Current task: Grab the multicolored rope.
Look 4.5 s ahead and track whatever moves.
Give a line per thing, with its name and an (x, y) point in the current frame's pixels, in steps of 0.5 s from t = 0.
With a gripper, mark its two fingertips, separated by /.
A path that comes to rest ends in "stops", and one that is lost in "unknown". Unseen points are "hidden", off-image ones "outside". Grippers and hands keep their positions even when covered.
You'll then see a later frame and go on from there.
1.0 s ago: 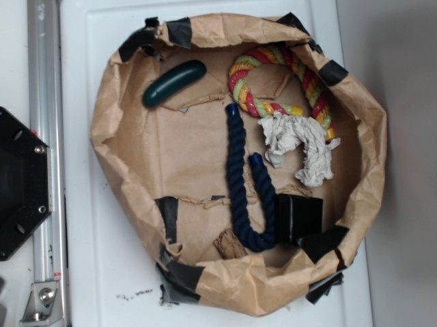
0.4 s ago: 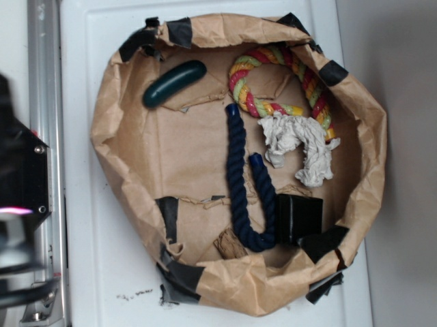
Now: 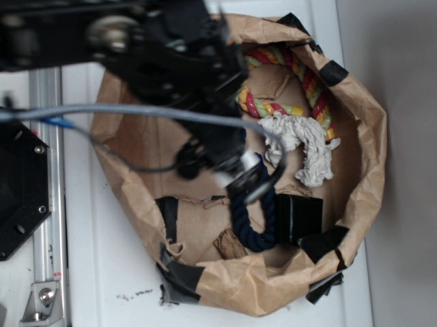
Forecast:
multicolored rope: (280, 85) (280, 85) (280, 85) (281, 85) (280, 86) (280, 87) (277, 90) (271, 102) (262, 136) (274, 146)
crumpled white paper: (300, 144) (300, 144) (300, 145) (298, 145) (297, 146) (295, 147) (292, 150) (286, 161) (274, 196) (262, 222)
dark blue rope: (249, 189) (249, 189) (249, 189) (249, 189) (249, 189) (249, 189) (247, 189) (242, 194) (229, 214) (227, 215)
green toy cucumber: (173, 83) (173, 83) (173, 84) (173, 85) (172, 87) (171, 89) (170, 92) (168, 102) (155, 138) (155, 138)
brown wood piece: (236, 254) (236, 254) (236, 254) (236, 254) (236, 254) (236, 254) (236, 254) (234, 255) (228, 259) (228, 259)
robot's right gripper: (183, 118)/(221, 182) (210, 113)/(257, 168) (210, 93)/(261, 132) (222, 63)/(276, 90) (221, 53)/(275, 78) (238, 71)/(287, 95) (230, 95)/(259, 113) (231, 110)/(252, 126) (223, 152)/(240, 175) (256, 120)/(268, 156)

